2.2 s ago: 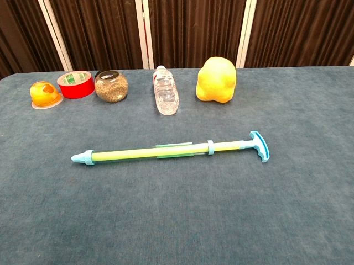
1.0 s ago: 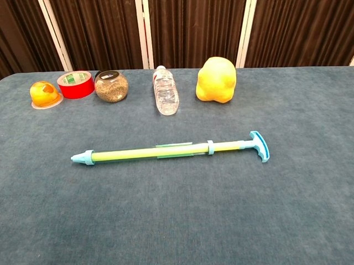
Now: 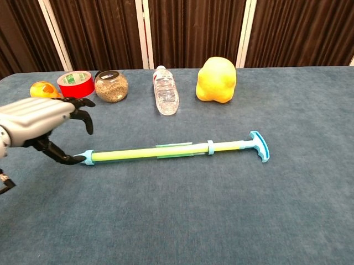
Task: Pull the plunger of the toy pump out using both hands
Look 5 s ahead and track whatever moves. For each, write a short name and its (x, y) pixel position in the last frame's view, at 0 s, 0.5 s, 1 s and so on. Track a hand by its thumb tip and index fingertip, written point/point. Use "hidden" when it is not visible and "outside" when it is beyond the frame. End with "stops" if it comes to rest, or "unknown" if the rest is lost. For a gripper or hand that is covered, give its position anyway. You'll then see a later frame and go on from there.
blue and yellow toy pump: (170, 151) (170, 151) (170, 151) (163, 136) (176, 134) (199, 140) (216, 144) (228, 146) (234, 142) (238, 141) (239, 139)
left robot hand: (86, 158)/(91, 134) (104, 160)/(103, 141) (110, 166)/(105, 152) (114, 157)/(105, 146) (128, 150)/(119, 136) (148, 149)/(139, 133) (164, 150)/(156, 132) (176, 150)/(168, 131) (185, 142)/(176, 124) (190, 140)/(180, 122) (192, 136)/(183, 118)
right robot hand: outside outside outside outside outside outside outside outside (336, 168)/(335, 150) (317, 167)/(317, 150) (307, 168)/(312, 158)

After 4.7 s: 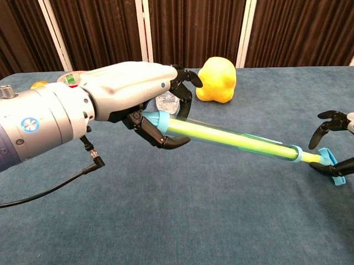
blue and yellow toy pump: (239, 141) (239, 138) (238, 136) (238, 135) (238, 135) (240, 132) (241, 121) (246, 113) (249, 109) (247, 109) (242, 111)
left robot hand: (190, 139)/(181, 121) (192, 135)/(183, 117) (192, 133)/(183, 114) (192, 131)/(182, 113) (191, 131)/(182, 113) (185, 128)/(176, 110) (177, 117)/(169, 99) (153, 108)/(145, 95) (126, 108)/(119, 98) (108, 116)/(102, 107) (97, 122)/(91, 113)
right robot hand: (310, 165)/(310, 149) (306, 167)/(311, 158) (307, 159)/(309, 142) (307, 159)/(307, 140) (303, 169)/(305, 153) (311, 159)/(317, 149) (330, 146)/(336, 139) outside outside outside outside

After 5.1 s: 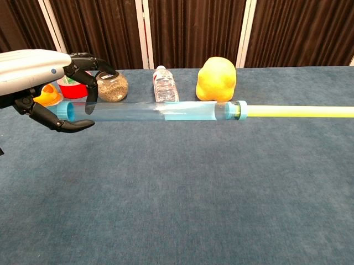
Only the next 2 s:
blue and yellow toy pump: (241, 111) (240, 116) (232, 173) stops
left robot hand: (95, 123)/(88, 114) (93, 131)/(87, 122) (84, 160)/(119, 90) (48, 155)/(75, 82) outside

